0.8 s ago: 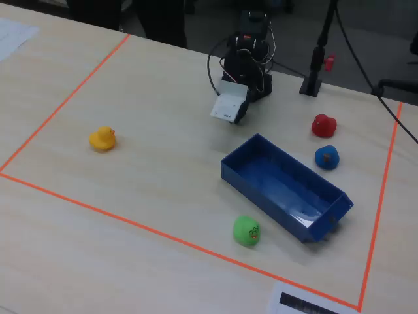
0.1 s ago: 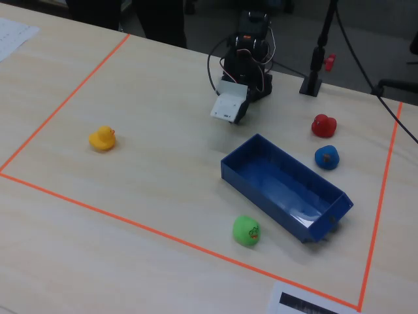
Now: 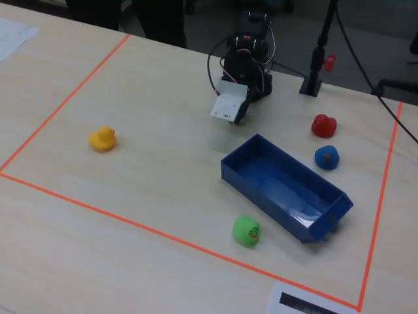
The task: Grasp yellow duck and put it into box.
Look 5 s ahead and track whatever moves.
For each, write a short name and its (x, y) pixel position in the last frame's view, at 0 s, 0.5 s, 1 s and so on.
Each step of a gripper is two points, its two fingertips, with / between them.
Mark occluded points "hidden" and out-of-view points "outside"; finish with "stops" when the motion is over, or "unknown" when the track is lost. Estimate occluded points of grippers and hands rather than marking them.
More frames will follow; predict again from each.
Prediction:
yellow rubber duck: (103, 139) (103, 139) (103, 139) (103, 139) (103, 139) (103, 139) (102, 139) (100, 139) (99, 139) (96, 133) (141, 125)
gripper: (234, 124)/(234, 124) (234, 124)/(234, 124) (234, 124)/(234, 124) (234, 124)/(236, 124) (199, 128)/(199, 128) (132, 102)/(132, 103) (103, 117)/(106, 124) (96, 124)/(100, 136) (97, 131)/(101, 140) (96, 129)/(96, 131) (140, 122)/(142, 123)

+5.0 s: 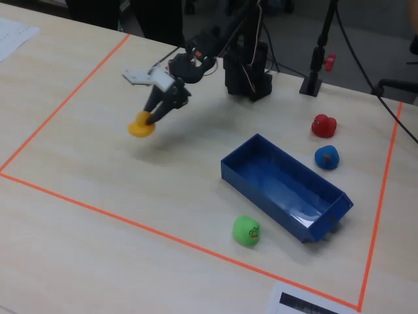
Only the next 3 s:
yellow rubber duck: (141, 125) (224, 130) (240, 147) (256, 164) (264, 173) stops
gripper: (140, 122)/(142, 123) (221, 127)/(224, 127) (268, 137)/(271, 137) (259, 163)/(266, 164) (232, 160)/(235, 161) (219, 130)/(219, 130) (234, 125)/(234, 125)

